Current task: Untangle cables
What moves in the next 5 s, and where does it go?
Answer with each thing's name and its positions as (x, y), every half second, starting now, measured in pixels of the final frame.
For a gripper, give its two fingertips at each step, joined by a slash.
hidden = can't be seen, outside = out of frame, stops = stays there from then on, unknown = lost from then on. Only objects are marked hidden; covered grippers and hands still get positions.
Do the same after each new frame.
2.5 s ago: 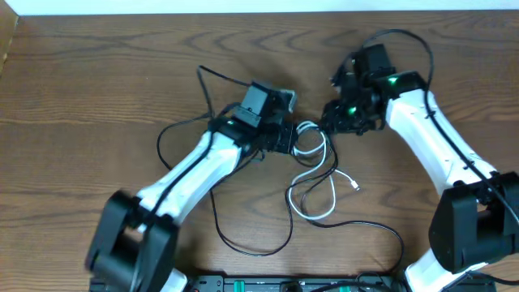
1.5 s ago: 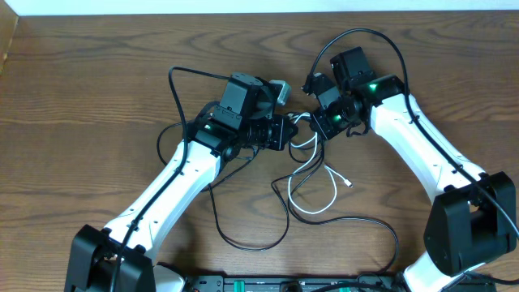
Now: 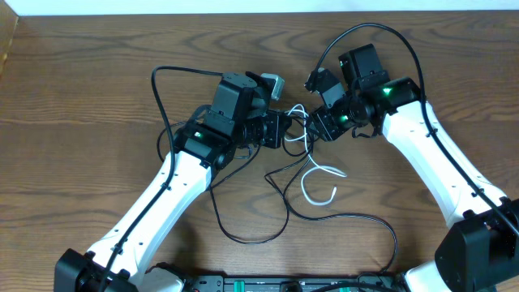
white cable: (311, 156) (309, 157) (308, 156) (303, 155) (290, 149) (271, 144) (264, 136) (298, 122) (388, 94) (364, 122) (345, 143)
short black cable: (329, 188) (329, 187) (330, 188) (333, 189) (333, 177) (320, 174) (314, 174) (313, 173) stops
long black cable: (241, 170) (240, 169) (240, 168) (241, 167) (241, 162) (239, 153) (236, 149) stops
robot's left gripper: (288, 121)/(289, 121) (288, 119)/(289, 119) (294, 118)/(295, 118) (278, 116)/(279, 116) (243, 133)/(244, 133) (242, 109)/(243, 108) (233, 95)/(234, 94) (227, 98)/(231, 98) (216, 120)/(226, 118) (214, 128)/(225, 127) (214, 130)/(224, 129)
robot's right gripper: (307, 127)/(320, 118) (309, 128)/(317, 123) (305, 128)/(309, 126) (309, 132)/(309, 132) (372, 96)/(376, 96) (326, 134)/(344, 126) (278, 168)/(286, 148) (293, 149)/(293, 149) (489, 32)/(490, 32) (411, 94)/(428, 99) (333, 130)/(333, 130)

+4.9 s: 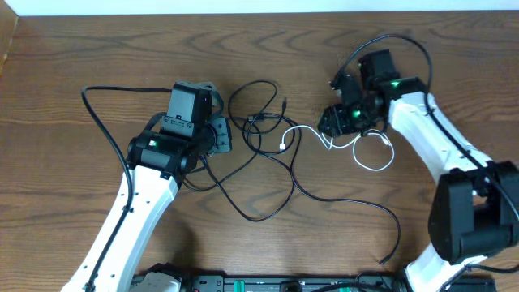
white cable: (345, 144) (350, 141) (353, 140) (351, 138) (348, 136) (423, 105) (445, 71) (397, 92) (380, 110) stops
short black cable: (313, 170) (314, 170) (315, 170) (315, 170) (315, 170) (370, 162) (412, 154) (416, 152) stops
robot's right gripper: (322, 127)/(337, 124) (387, 139)/(391, 140) (345, 140)/(371, 149) (341, 130)/(364, 137) (357, 137)/(357, 137) (442, 84)/(442, 84) (425, 46)/(425, 46) (380, 55)/(381, 54) (370, 80)/(393, 79) (365, 90)/(392, 93) (374, 111)/(381, 112)

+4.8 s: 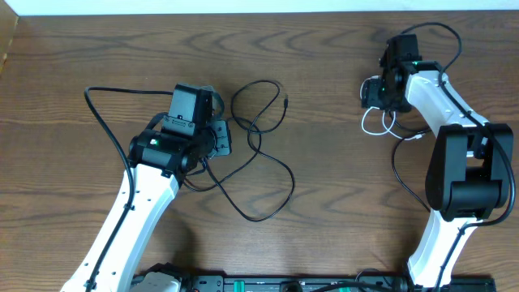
white cable: (383, 111) (381, 114) (483, 62) (515, 130) (509, 133) (504, 136) (504, 136) (506, 140) (510, 148) (513, 155) (513, 158)
short black cable: (416, 152) (416, 152) (416, 152) (416, 152) (416, 152) (415, 150) (411, 140) (428, 129) (477, 118) (505, 106) (504, 97)
robot's left gripper: (213, 135)/(224, 134) (213, 136)/(223, 135) (213, 137)/(223, 135) (213, 137)/(223, 136) (213, 137)/(223, 136) (212, 141)/(222, 140) (212, 142)/(222, 141) (212, 142)/(222, 141) (212, 142)/(222, 141) (209, 142)/(223, 141) (185, 149)/(206, 146)
robot's right gripper: (366, 101)/(390, 105) (371, 116)/(371, 116) (493, 45)/(493, 45) outside (513, 94)/outside (400, 125)/(423, 136) (396, 142)/(396, 142) (444, 59)/(444, 59) outside outside (396, 81)/(427, 84)

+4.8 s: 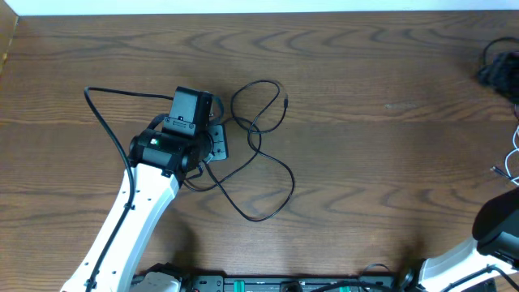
long black cable: (235, 148) (235, 148) (237, 148) (249, 147) (295, 140) (293, 134) (292, 130) (300, 125) (330, 109) (336, 107) (336, 109)
robot's left gripper: (200, 142)/(221, 140) (144, 169)/(165, 158) (140, 173)/(161, 160) (139, 172)/(161, 160) (139, 173)/(161, 159) (131, 171)/(153, 158) (130, 170)/(153, 157) (130, 170)/(153, 157) (132, 170)/(155, 157) stops
robot's right gripper: (473, 76)/(496, 88) (301, 114)/(330, 102) (247, 114)/(275, 112) (280, 125)/(280, 125) (379, 63)/(380, 63) (273, 141)/(285, 132) (249, 167)/(262, 151) (259, 164)/(259, 164) (351, 68)/(351, 68) (365, 86)/(371, 86) (346, 104)/(366, 102)

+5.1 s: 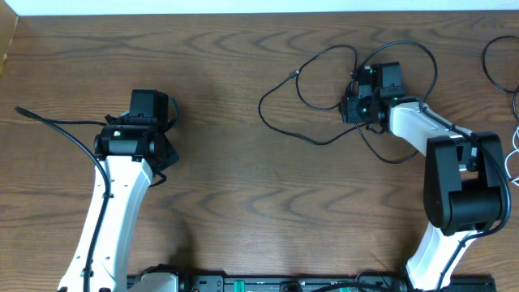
long black cable: (336, 109) (378, 109) (421, 109) (464, 109) (463, 112) (473, 116) (499, 122) (504, 128) (497, 130) stops
robot's left gripper: (135, 170)/(157, 157) (135, 170)/(157, 157) (137, 170)/(159, 157) (137, 170)/(159, 157) (138, 170)/(160, 157) (138, 170)/(160, 157) (139, 170)/(161, 157) (140, 170)/(162, 157) (144, 153)/(176, 137) (176, 162)/(215, 159) (143, 178)/(184, 166)
robot's right gripper: (341, 107)/(359, 106) (346, 115)/(346, 115) outside outside (423, 98)/(450, 99) (418, 134)/(436, 133) (475, 86)/(475, 86) outside (512, 90)/outside (394, 116)/(431, 120) (387, 122)/(428, 121)

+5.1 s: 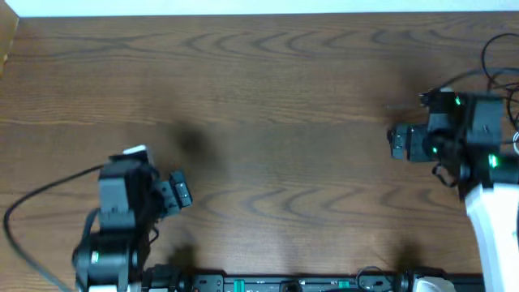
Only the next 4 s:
robot's left gripper: (141, 187)/(182, 176) (136, 191)/(178, 180) (136, 191)/(179, 180) (136, 191)/(179, 180) (136, 191)/(179, 180) (136, 191)/(179, 180) (142, 179)/(182, 171) (144, 161)/(186, 160) (150, 165)/(191, 165)
robot's right gripper: (389, 133)/(432, 132) (394, 160)/(441, 157) (401, 141)/(455, 133) (392, 156)/(446, 149) (381, 167)/(428, 159) stops

